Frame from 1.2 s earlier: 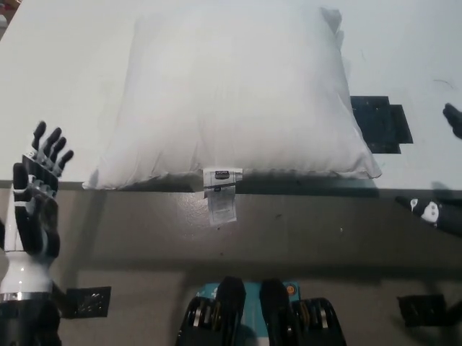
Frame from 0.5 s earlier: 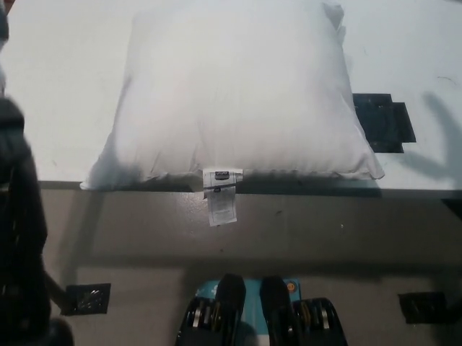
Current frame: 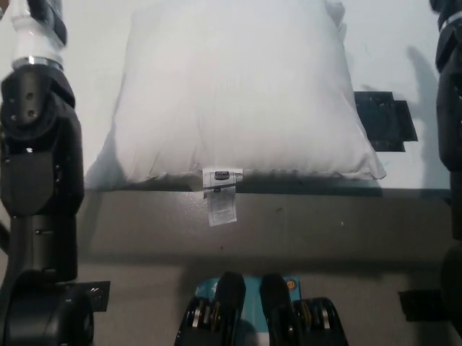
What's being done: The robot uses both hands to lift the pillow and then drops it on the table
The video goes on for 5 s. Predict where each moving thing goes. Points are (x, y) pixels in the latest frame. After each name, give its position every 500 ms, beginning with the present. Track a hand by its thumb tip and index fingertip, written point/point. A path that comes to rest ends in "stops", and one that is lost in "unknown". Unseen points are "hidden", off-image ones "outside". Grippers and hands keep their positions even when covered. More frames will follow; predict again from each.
white pillow: (234, 88) (234, 88) (234, 88) (233, 89) (232, 93) (234, 95) (233, 96) (234, 94) (235, 89) (239, 68) (249, 22)
left robot hand: outside (95, 0)/(107, 0) (94, 37)/(99, 60) (96, 47)/(101, 69) (109, 58)/(114, 78) (123, 63)/(125, 83) (133, 63)/(134, 84) (138, 63)/(139, 84) (145, 60)/(145, 79) (148, 34)/(147, 54) outside
right robot hand: outside (348, 0)/(390, 0) (327, 20)/(370, 4) (310, 47)/(349, 27) (298, 70)/(332, 60) (298, 76)/(329, 67) (296, 74)/(324, 69) (296, 74)/(322, 67) (301, 72)/(324, 61) (312, 56)/(335, 43) outside

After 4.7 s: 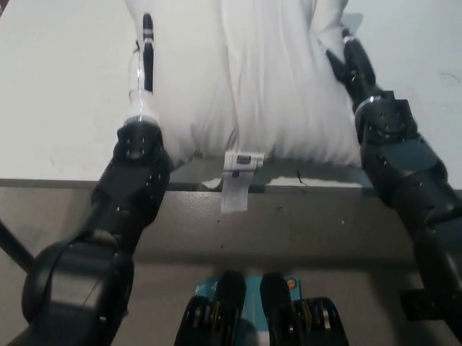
white pillow: (240, 52) (254, 3) (266, 0) (268, 0) (266, 0) (259, 16) (255, 42) (248, 58) (240, 57) (240, 60) (240, 63)
left robot hand: (147, 14)/(146, 34) outside outside outside outside (164, 0)/(159, 0) (167, 0)/(162, 14) (150, 20)/(146, 34) (87, 4)/(90, 0) (45, 70)/(58, 40) (25, 180)/(41, 129)
right robot hand: (320, 42)/(344, 29) outside outside outside outside (328, 0)/(355, 0) (325, 23)/(352, 14) (323, 31)/(353, 18) (326, 16)/(383, 0) (375, 68)/(419, 0) (400, 199)/(440, 97)

